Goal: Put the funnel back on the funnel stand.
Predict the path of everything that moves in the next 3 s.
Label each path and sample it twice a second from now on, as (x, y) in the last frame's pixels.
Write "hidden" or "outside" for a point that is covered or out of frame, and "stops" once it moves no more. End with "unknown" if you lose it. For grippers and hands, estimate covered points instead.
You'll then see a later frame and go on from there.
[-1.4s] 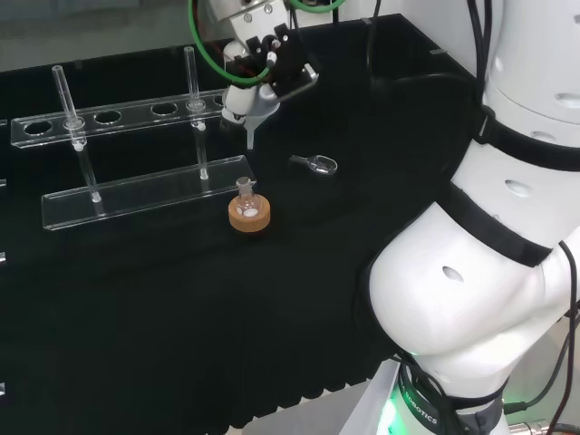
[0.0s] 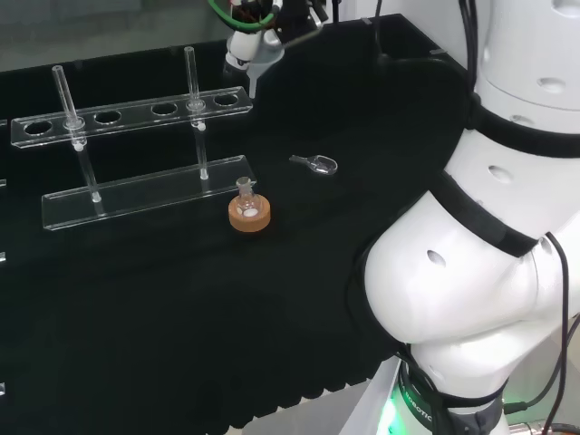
translucent plastic funnel: (256, 59) (247, 60) (237, 61) (231, 72) (232, 79) (229, 84) (226, 90)
robot's hand: (244, 58) (225, 53) (225, 60) (219, 73) (222, 86) (210, 59) (214, 33)

